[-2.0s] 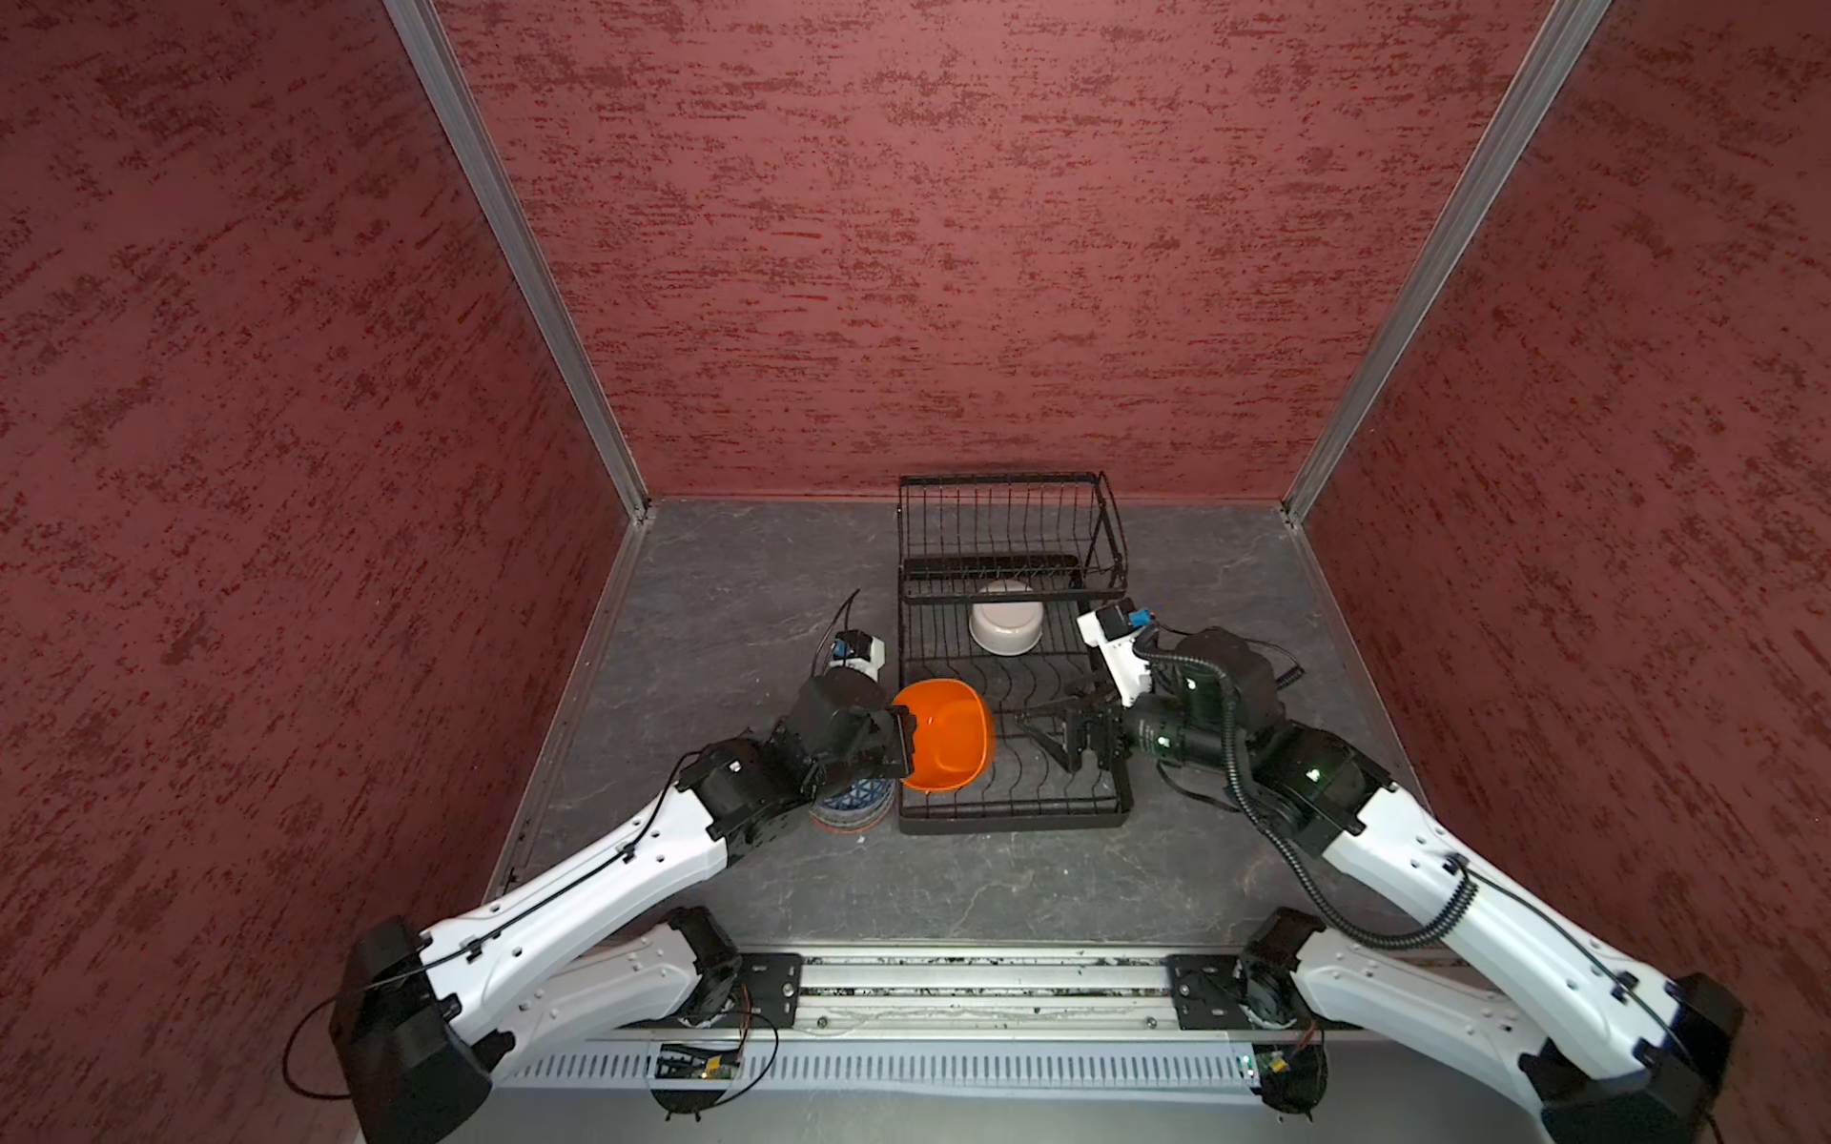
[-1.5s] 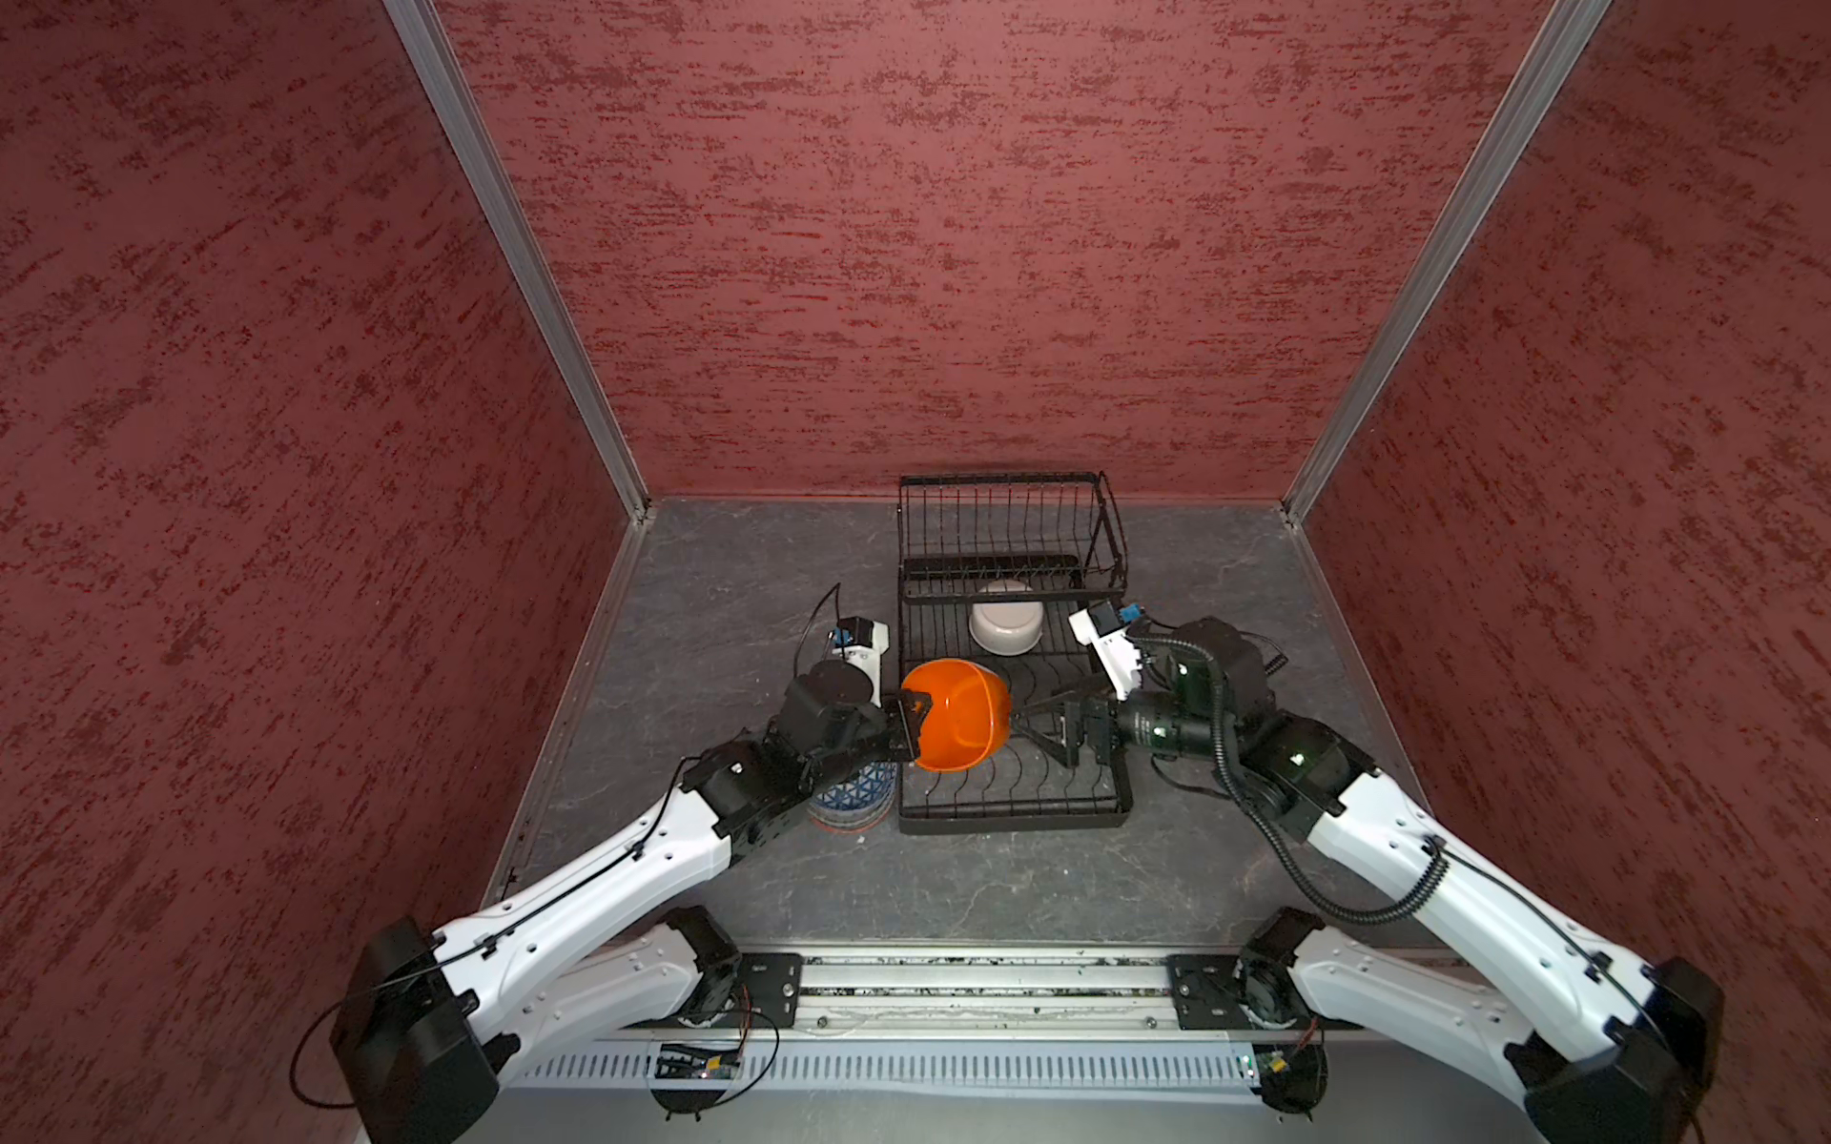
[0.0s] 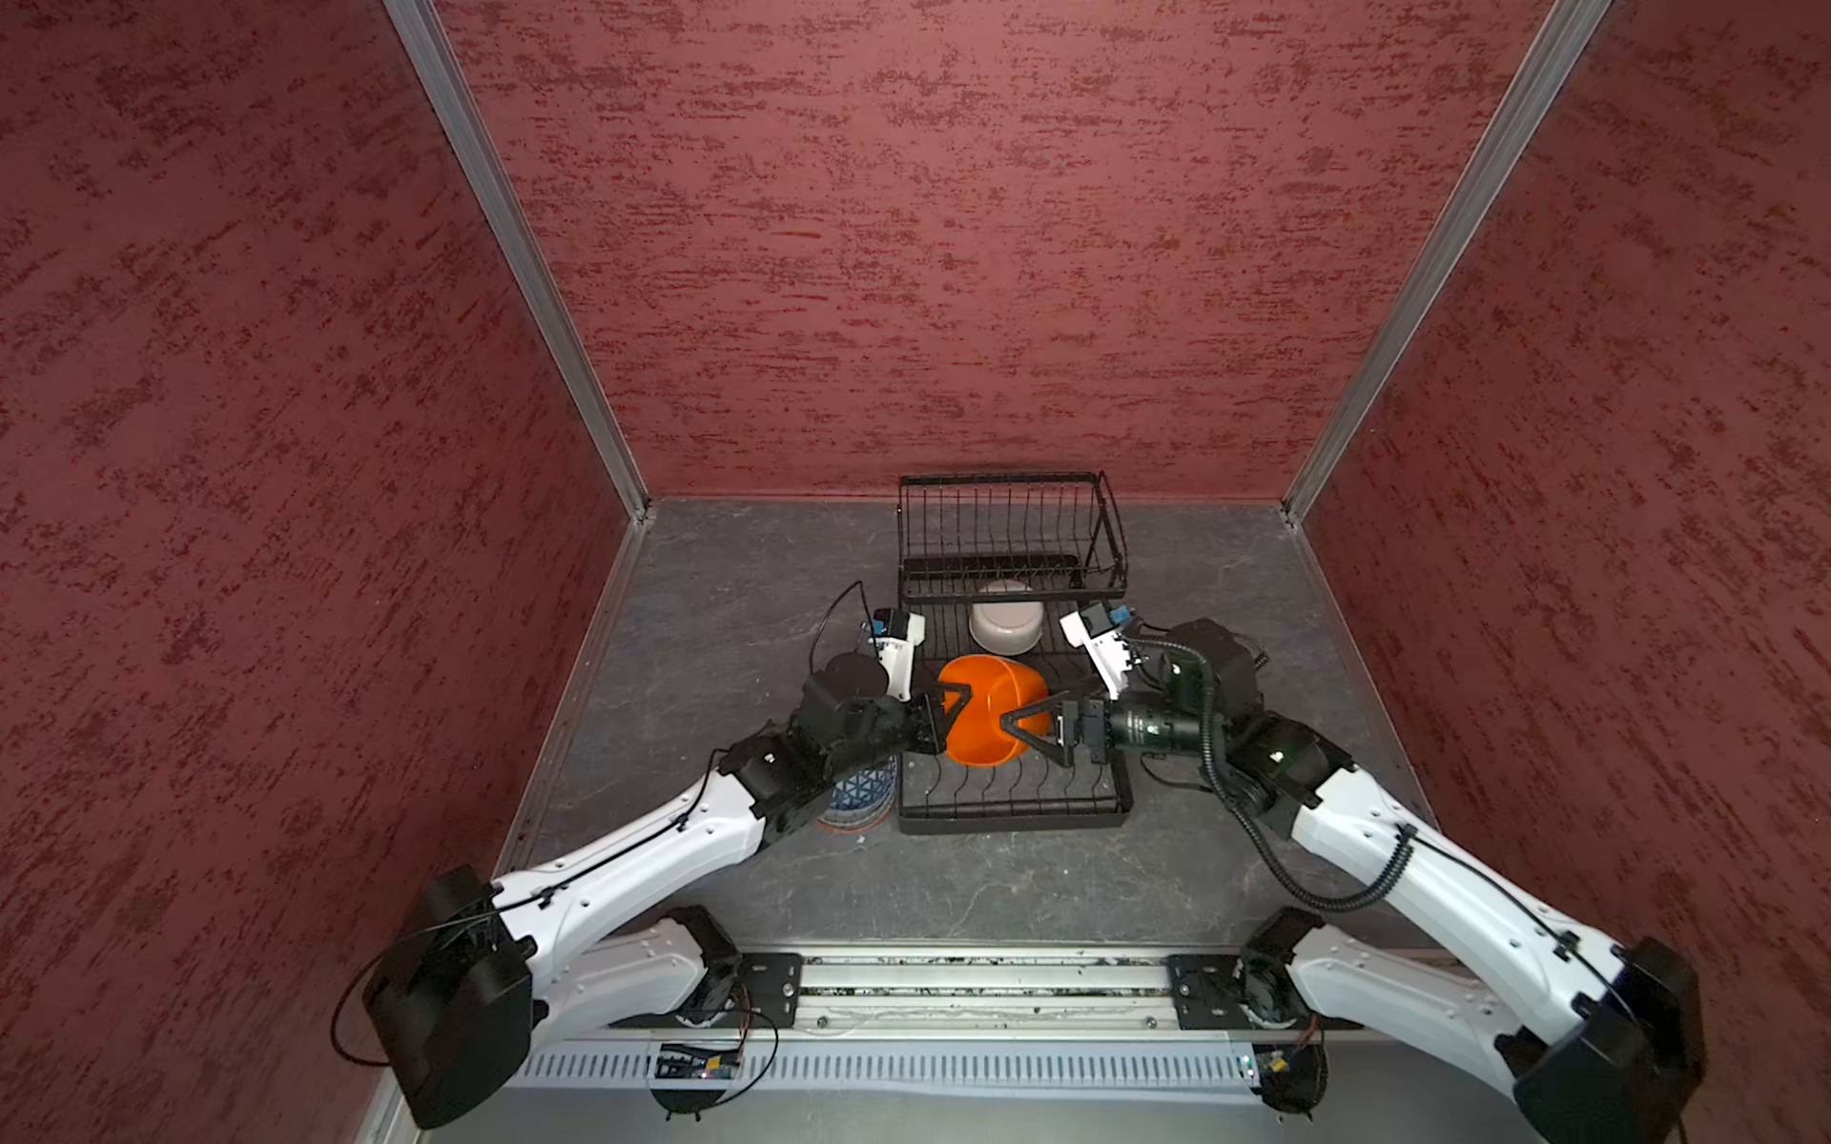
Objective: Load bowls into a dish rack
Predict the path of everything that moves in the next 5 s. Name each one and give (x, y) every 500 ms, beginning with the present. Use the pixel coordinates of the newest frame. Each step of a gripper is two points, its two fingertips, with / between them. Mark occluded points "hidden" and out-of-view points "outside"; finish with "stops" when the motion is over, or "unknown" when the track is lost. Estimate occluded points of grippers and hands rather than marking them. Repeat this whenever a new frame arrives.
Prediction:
robot's left gripper: (967, 692)/(970, 692) (968, 692)/(970, 692) (968, 691)/(970, 692) (965, 689)/(968, 690) (970, 684)/(973, 685) (968, 680)/(978, 682) (970, 684)/(976, 685) (965, 670)/(976, 672) (959, 664)/(983, 668) (931, 652)/(973, 656) (874, 656)/(920, 656)

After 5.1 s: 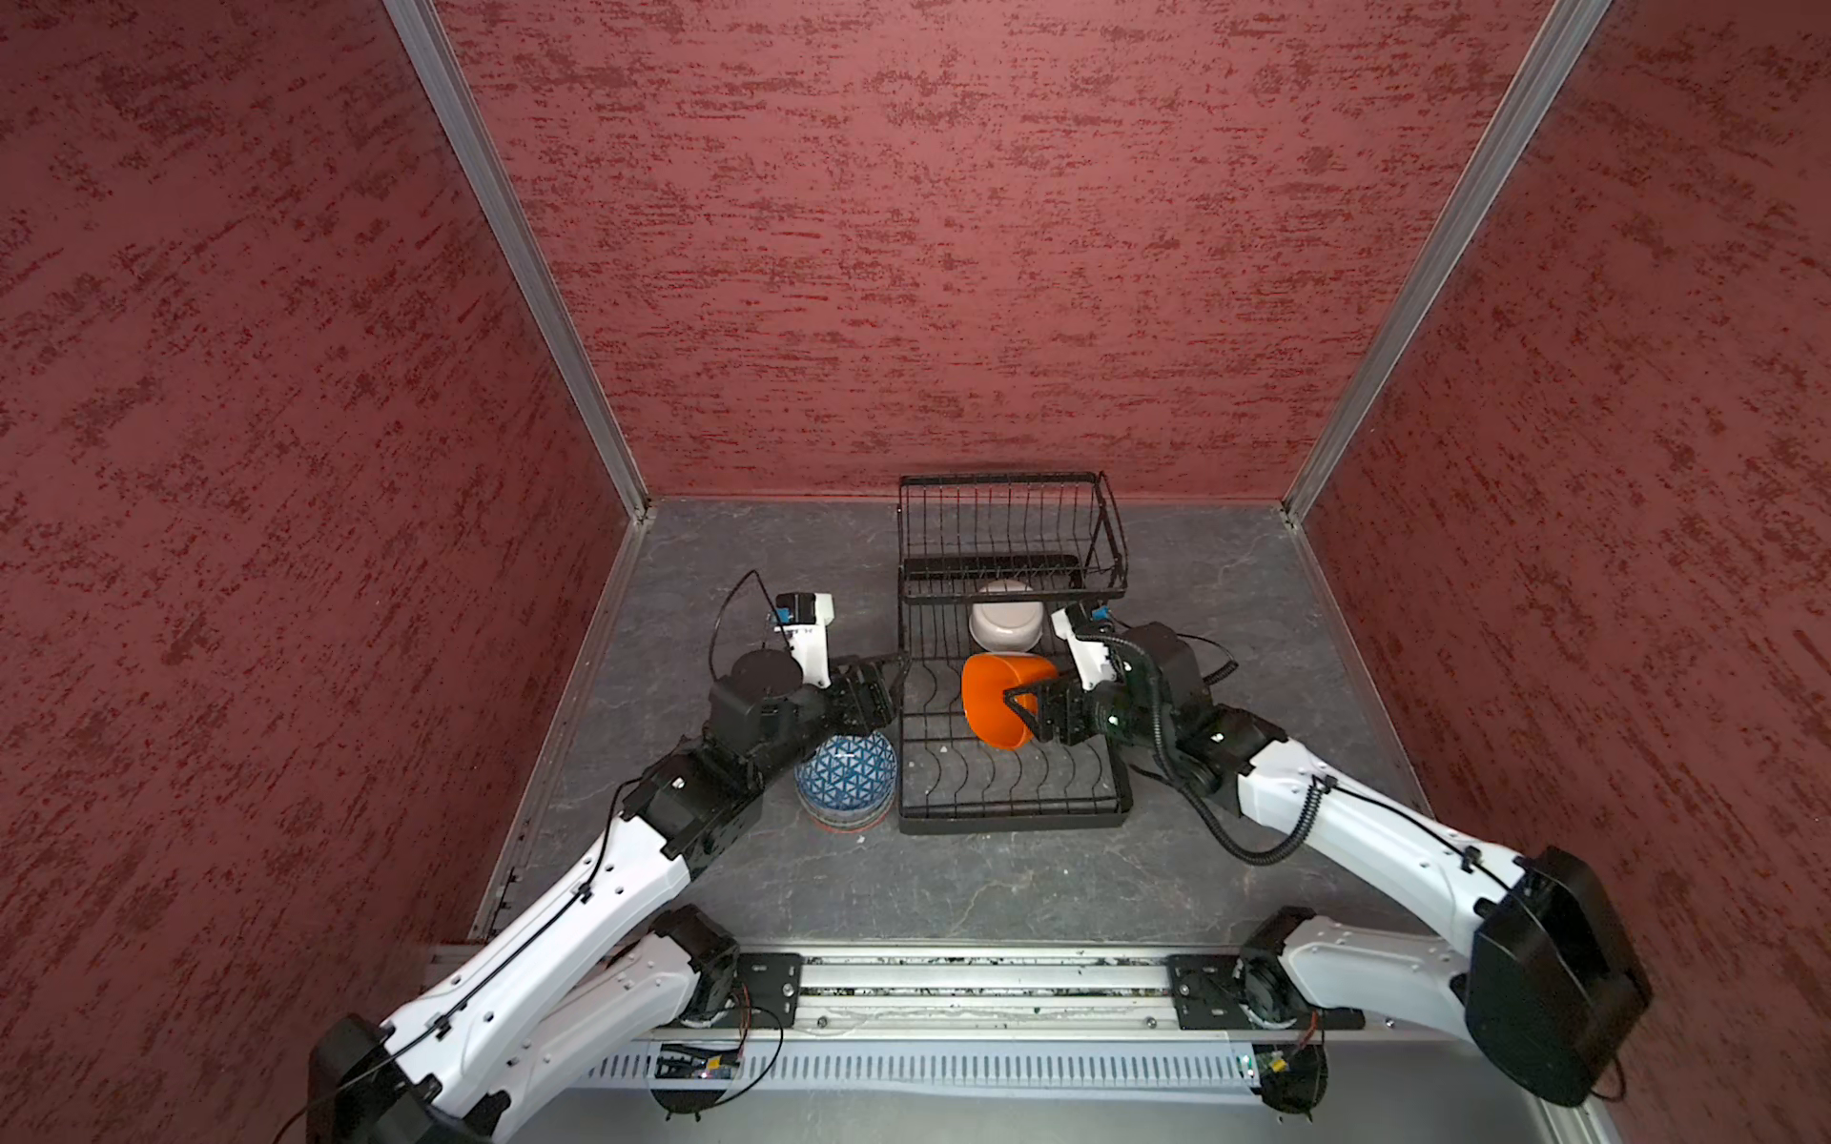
orange bowl: (1007, 701) (994, 698) (981, 695) (969, 680) (961, 656) (958, 641) (955, 636) (953, 635) (954, 635) (960, 627) (968, 614)
robot's left gripper: (861, 659)/(908, 658) (836, 667)/(884, 663) (825, 669)/(874, 664) (814, 674)/(863, 668) (807, 678)/(856, 670) stops
robot's right gripper: (1003, 697)/(1043, 680) (985, 695)/(1027, 672) (973, 700)/(1016, 667) (963, 689)/(1006, 650) (952, 678)/(995, 638) (947, 670)/(990, 631) (941, 662)/(984, 625) (940, 660)/(981, 625) (943, 657)/(982, 623) (955, 639)/(994, 607) (965, 634)/(1003, 603)

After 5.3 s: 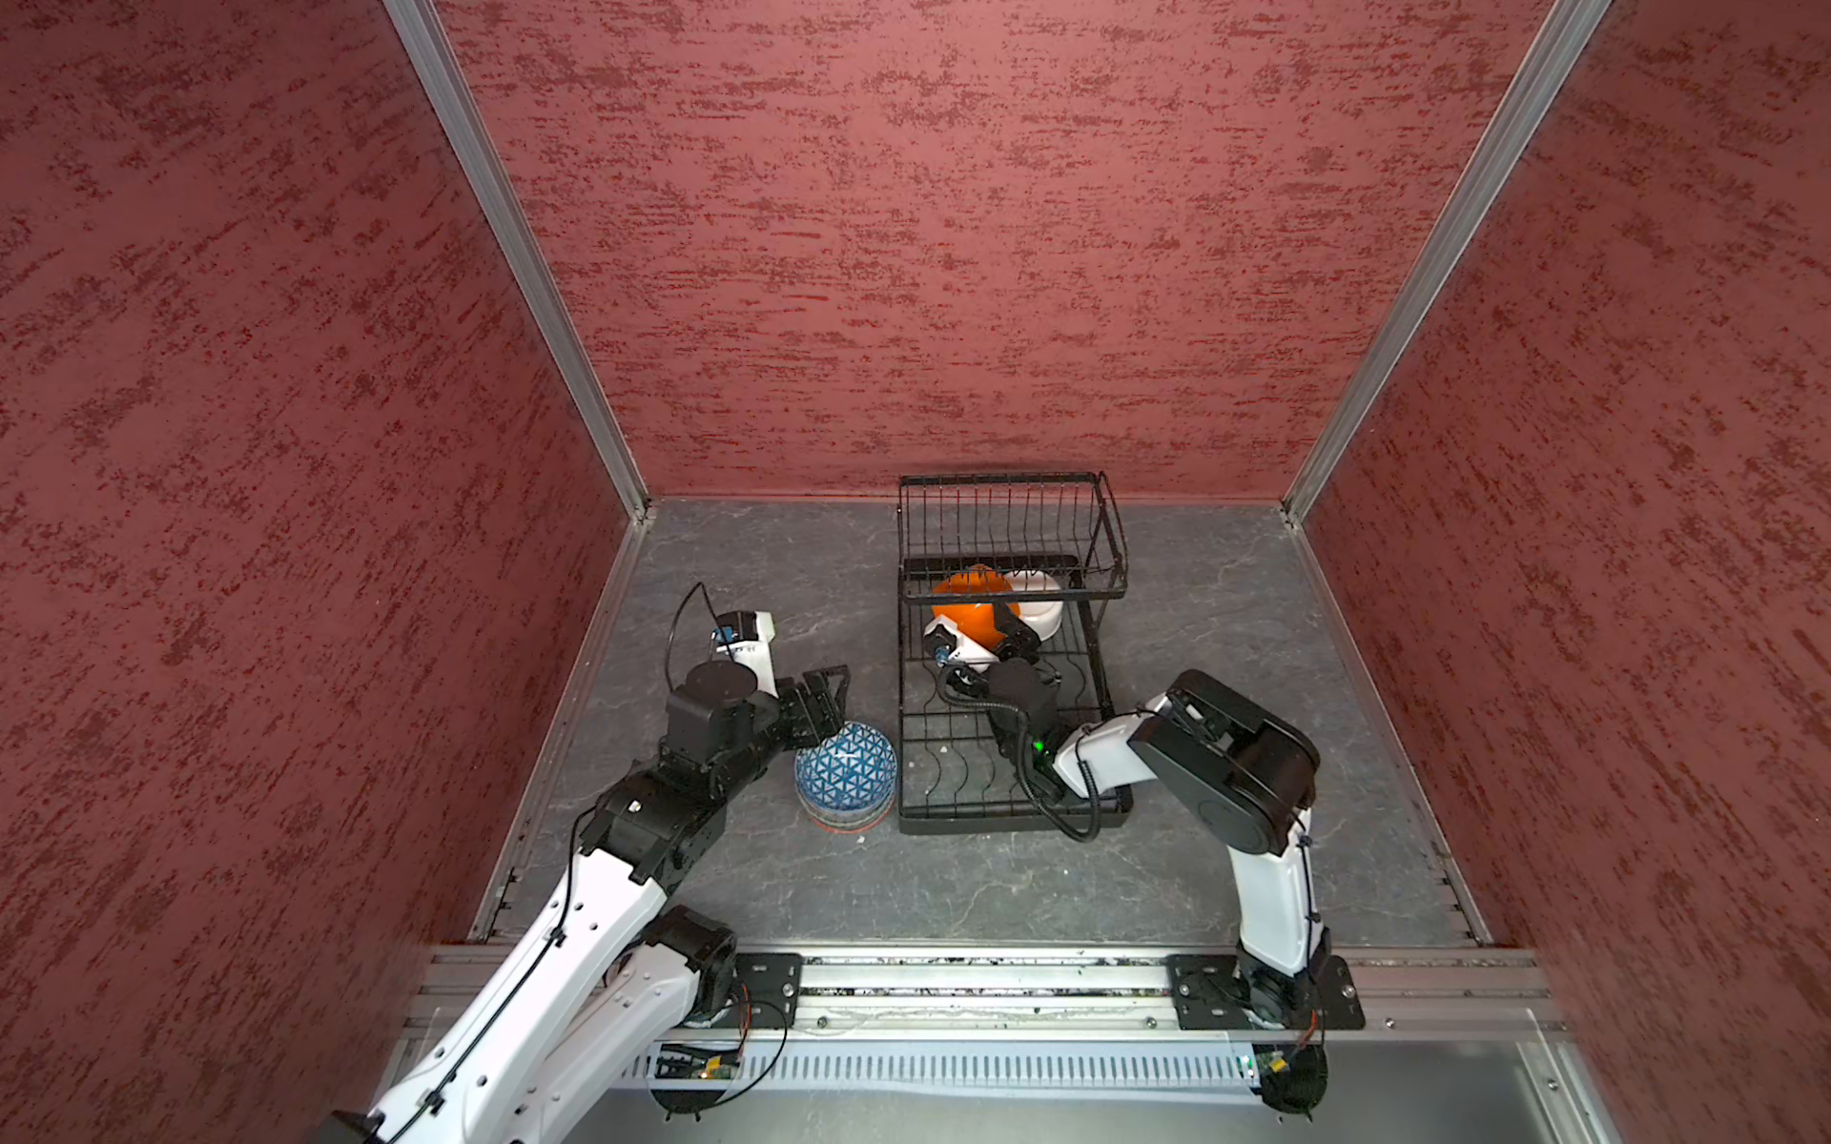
robot's right gripper: (963, 630)/(999, 599) (959, 634)/(993, 599) (949, 630)/(983, 595) (943, 639)/(981, 598) (941, 639)/(982, 597) (937, 643)/(979, 600) (930, 649)/(973, 605) (937, 650)/(984, 608) (946, 666)/(997, 622) (953, 684)/(1008, 641) (984, 699)/(1046, 668)

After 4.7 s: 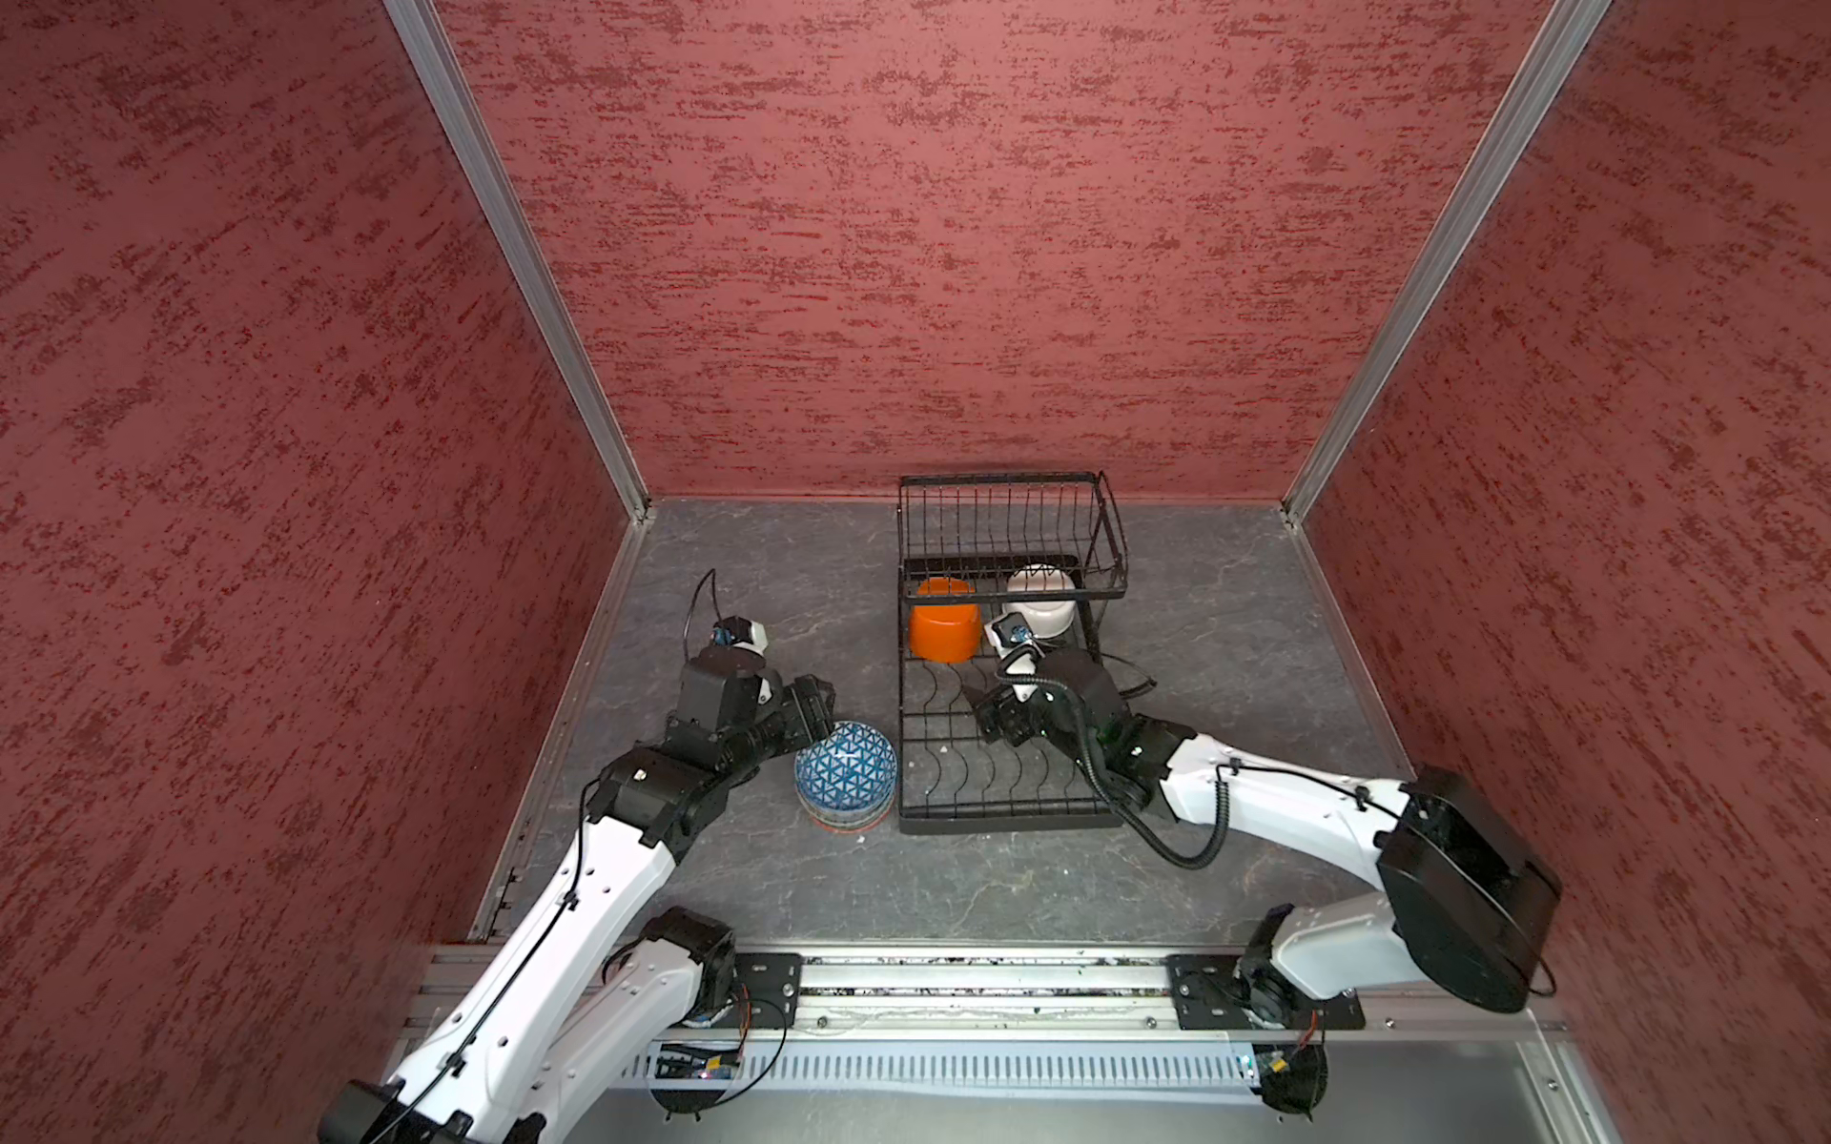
robot's left gripper: (779, 706)/(831, 690) (770, 716)/(828, 698) (779, 744)/(845, 734) (764, 776)/(832, 767) (768, 776)/(829, 769) (786, 764)/(826, 760) (798, 761)/(823, 759) (801, 759)/(813, 758) stops
robot's right gripper: (964, 689)/(1021, 650) (1000, 695)/(1065, 669) (1031, 678)/(1104, 659) (1040, 674)/(1110, 660) (1051, 661)/(1110, 657) (1044, 662)/(1102, 656) (1037, 662)/(1094, 655) (1032, 663)/(1088, 655) (1025, 666)/(1080, 658) (1019, 672)/(1074, 662) (1005, 679)/(1057, 666)

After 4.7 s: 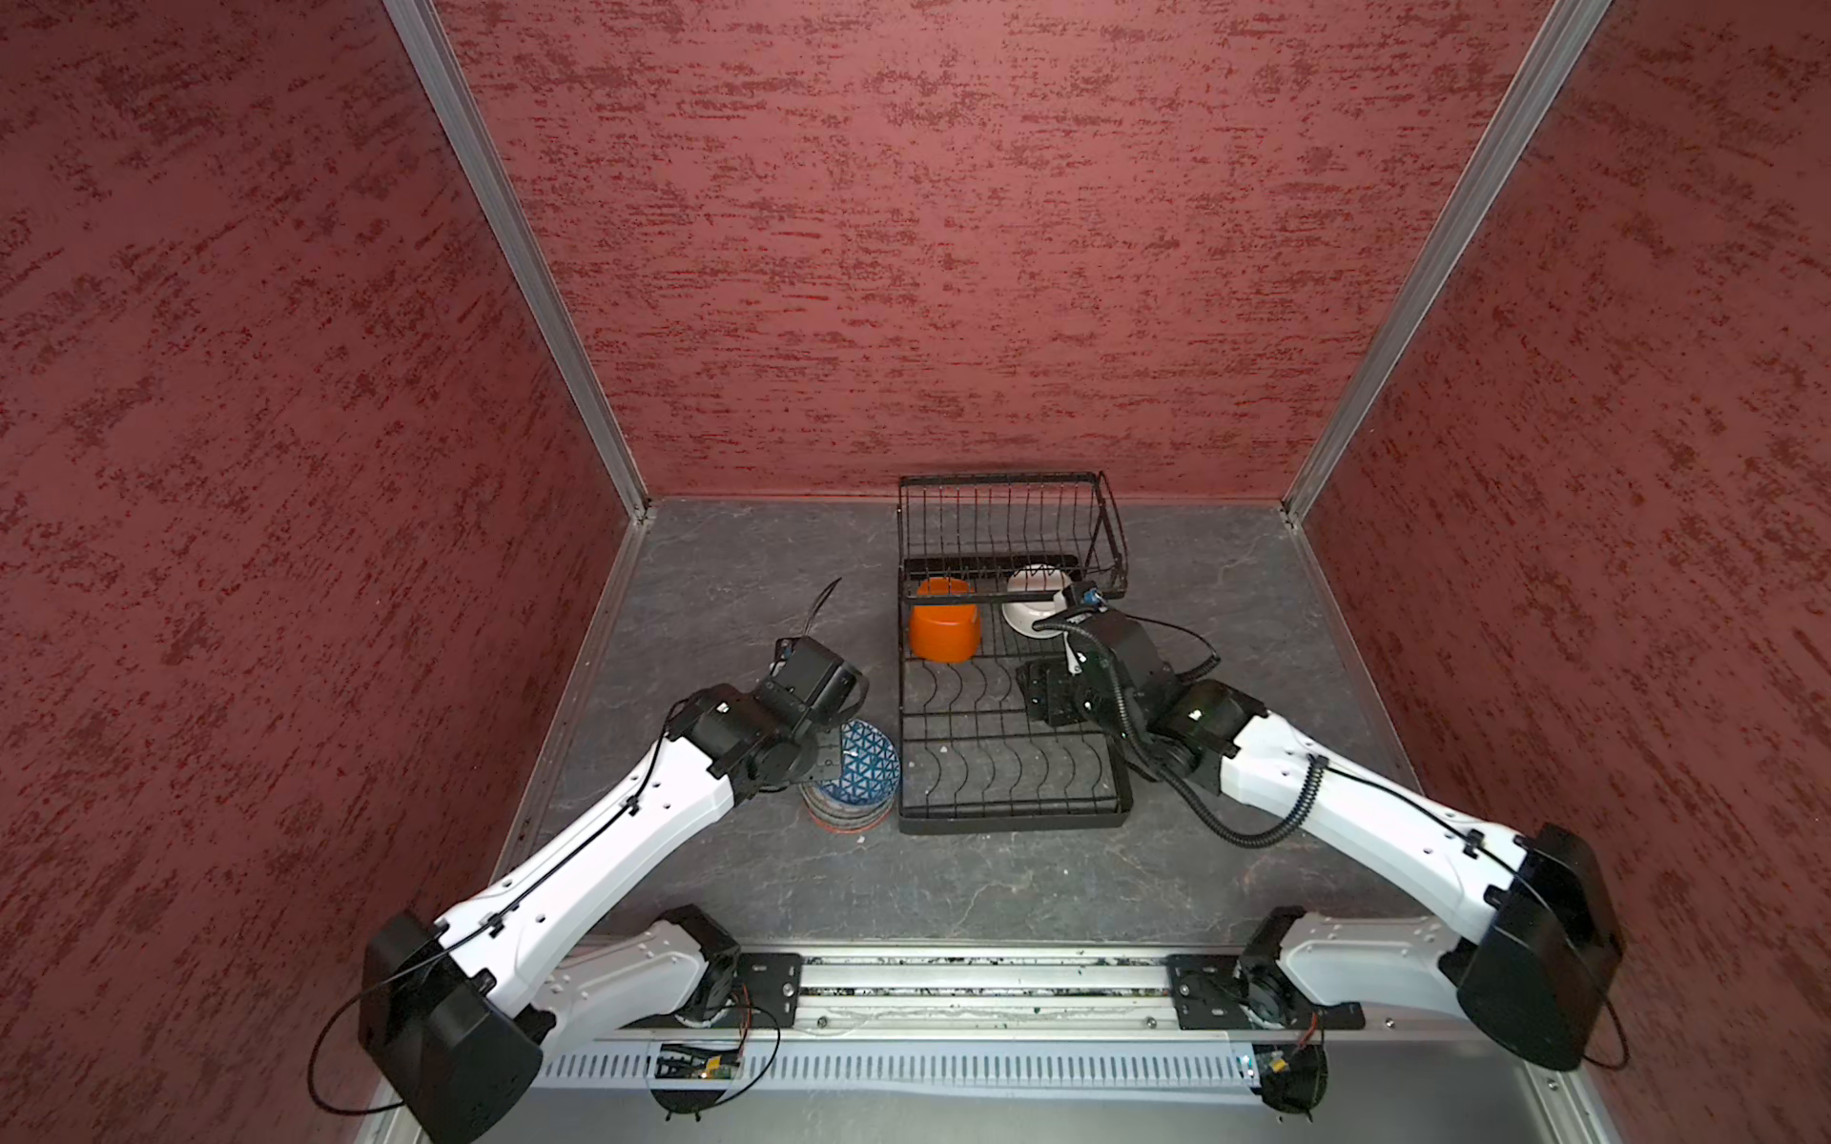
robot's left gripper: (806, 750)/(808, 750) (808, 750)/(810, 750) (812, 747)/(813, 747) (811, 744)/(813, 744) (806, 748)/(808, 748) (806, 745)/(808, 745) (806, 743)/(807, 743) (805, 744)/(807, 744) (804, 745)/(806, 745) (801, 745)/(809, 745) (771, 736)/(849, 733)
robot's right gripper: (1018, 673)/(1073, 663) (992, 688)/(1040, 672) (965, 705)/(998, 689) (952, 712)/(981, 697) (921, 728)/(947, 714) (894, 740)/(916, 728) (885, 749)/(902, 740) (879, 743)/(889, 738) (879, 740)/(884, 737) stops

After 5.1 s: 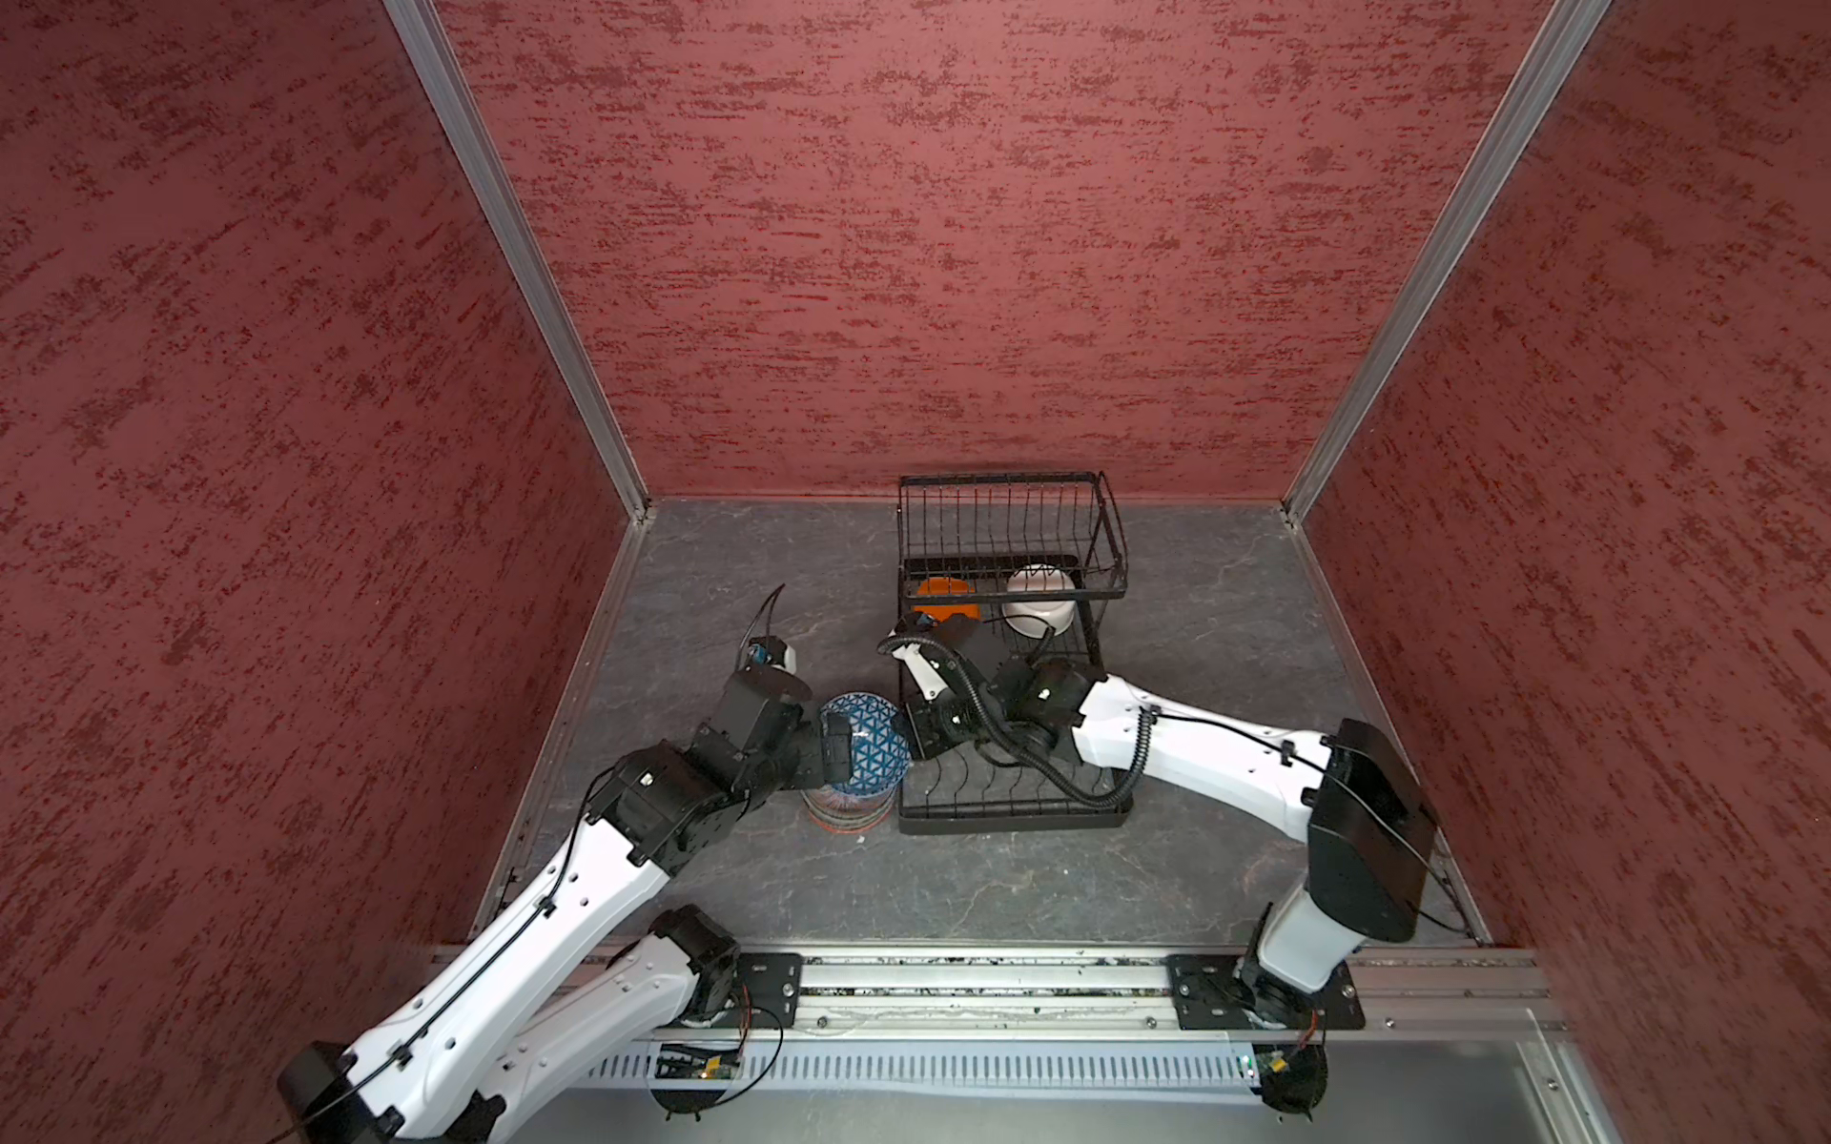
blue patterned bowl: (867, 744) (901, 721) (967, 702) (1011, 688) (1029, 677) (1039, 669) (1048, 663) (1051, 658) stops
robot's right gripper: (892, 725)/(894, 724) (937, 701)/(939, 700) (1015, 675)/(1018, 674) (1063, 660)/(1066, 659) (1072, 660)/(1074, 659) (1078, 660)/(1080, 659) (1084, 666)/(1086, 665) (1090, 660)/(1093, 660) (1085, 652)/(1087, 651) stops

